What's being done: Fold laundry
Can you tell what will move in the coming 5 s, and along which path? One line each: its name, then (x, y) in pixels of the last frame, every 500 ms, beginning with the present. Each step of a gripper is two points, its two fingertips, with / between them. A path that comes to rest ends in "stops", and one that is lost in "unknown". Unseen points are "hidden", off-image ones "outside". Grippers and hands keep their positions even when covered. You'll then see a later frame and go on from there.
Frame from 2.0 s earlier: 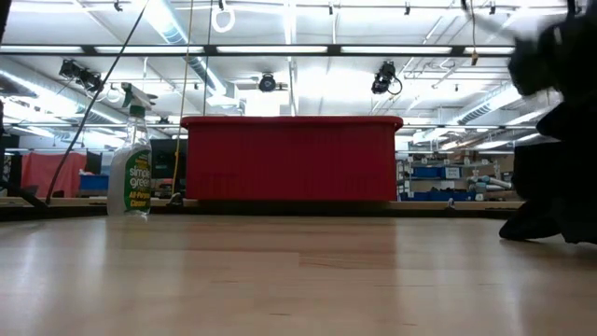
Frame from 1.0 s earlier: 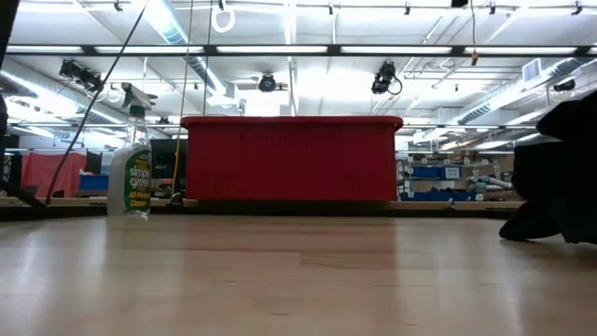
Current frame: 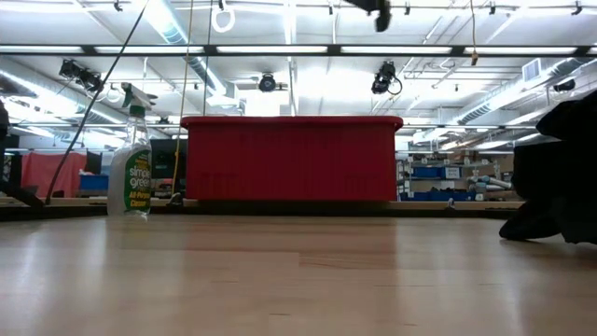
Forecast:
robot's left gripper: outside outside (238, 28)/(243, 21) (238, 77)/(245, 71) (246, 77)/(252, 70) (234, 91)/(241, 86) (252, 115)/(259, 112) (270, 117)/(280, 113) (241, 161)/(252, 161) (240, 194)/(250, 194) (255, 164)/(255, 164)
robot's right gripper: outside outside/(298, 15) (299, 32)/(304, 44) (322, 82)/(330, 87) (321, 118)/(329, 123) (320, 151)/(328, 156) (307, 165)/(316, 173) (285, 153)/(293, 165) (287, 128)/(294, 138) (289, 87)/(294, 97) (290, 83)/(295, 93)

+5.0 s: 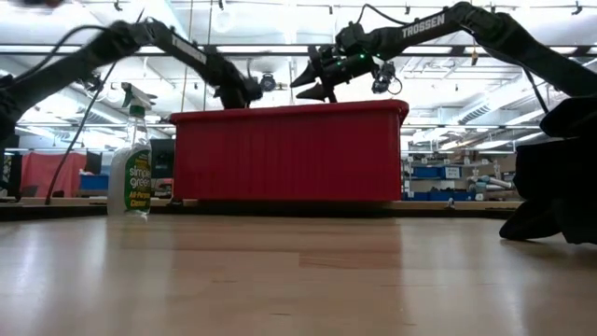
teal drawstring shorts: hidden hidden (270, 49) (250, 83) (235, 152) (228, 193) (228, 199) stops
robot's left gripper: (255, 164)/(255, 164) (273, 47)/(273, 47) outside (258, 22)/(258, 22) (234, 120)/(236, 115) (228, 109)/(244, 92) (146, 127)/(157, 119) (164, 141)/(172, 130) (168, 139)/(181, 122) (165, 140)/(177, 125) (164, 130)/(155, 123)
robot's right gripper: (290, 83)/(295, 93) (296, 44)/(296, 55) outside/(304, 4) outside (318, 17)/(323, 35) (339, 50)/(337, 72) (366, 77)/(363, 102) (371, 121)/(370, 137) (341, 194)/(344, 196) (342, 158)/(345, 167) (346, 71)/(347, 84)

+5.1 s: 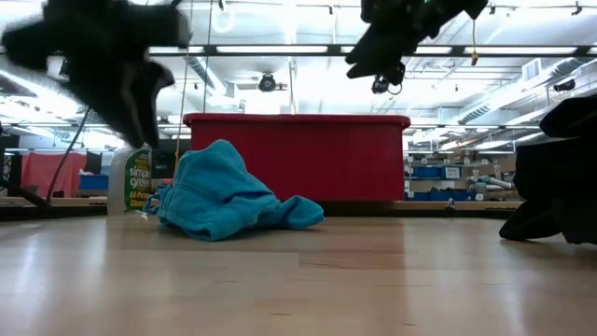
teal drawstring shorts: (228, 199) (228, 199) (228, 199) (227, 199) (227, 200) (243, 193) (321, 156) (321, 159) (321, 162) stops
robot's left gripper: (156, 145)/(141, 145) (182, 167)/(165, 176) (176, 190)/(166, 197) (170, 204)/(171, 202) (165, 225)/(167, 225) (207, 177)/(207, 177) (275, 46)/(275, 46) (274, 44)/(274, 44) (281, 48)/(281, 47) (280, 54)/(280, 53) (280, 56)/(280, 54)
robot's right gripper: (346, 61)/(347, 76) (339, 35)/(339, 54) (340, 25)/(341, 47) (339, 12)/(338, 35) (336, 4)/(336, 28) (346, 16)/(346, 39) (337, 4)/(335, 27) (319, 23)/(313, 55) (299, 43)/(291, 72) (298, 31)/(293, 56) (299, 24)/(293, 59)

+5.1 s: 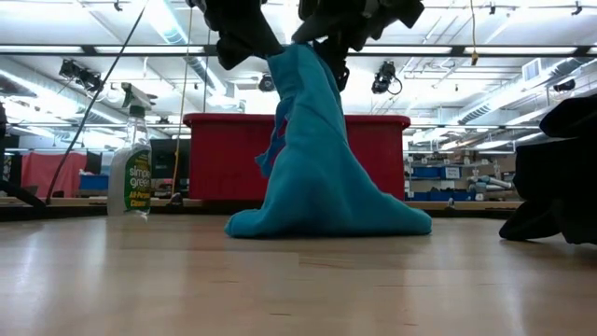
teal drawstring shorts: (321, 167) (318, 169) (320, 148) (320, 94) (332, 13) (336, 7) (331, 3) hidden hidden hidden hidden
robot's left gripper: (280, 58)/(280, 56) (280, 68)/(284, 57) (257, 74)/(260, 54) (242, 40)/(245, 14) (246, 55)/(252, 15) (254, 26)/outside (282, 0)/outside outside outside outside outside
robot's right gripper: (296, 32)/(292, 62) (296, 55)/(296, 59) (310, 32)/(309, 35) outside outside outside outside outside outside outside outside

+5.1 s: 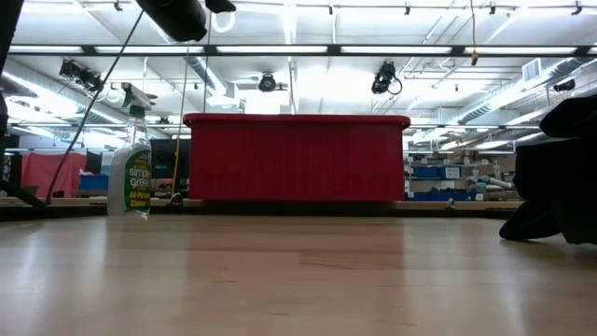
teal drawstring shorts: hidden hidden hidden hidden (421, 2) (456, 2) (467, 2) (445, 3) (407, 9) (361, 16) (319, 31)

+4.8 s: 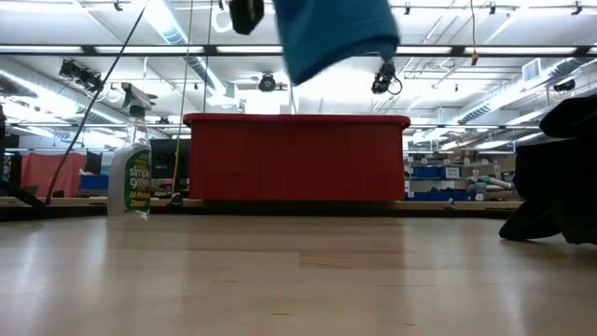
teal drawstring shorts: (334, 21) (297, 47) (260, 73) (241, 107) (233, 146) (248, 100) (235, 172) (246, 179) (253, 191) (210, 181) (177, 172)
robot's left gripper: outside (258, 9)/(258, 8) (238, 51)/(238, 51) (225, 98)/(225, 98) (220, 97)/(219, 97) (236, 76)/(235, 77) (217, 148)/(216, 148) (190, 192)/(188, 193) (178, 189)/(176, 191) (138, 160)/(136, 160) (151, 116)/(148, 116)
robot's right gripper: outside outside (285, 32)/(285, 33) (325, 98)/(323, 101) (336, 113)/(329, 116) (306, 88)/(305, 86) (330, 140)/(327, 142) (356, 145)/(346, 148) (441, 123)/(393, 147) (483, 86)/(434, 119) (511, 79)/(465, 108)

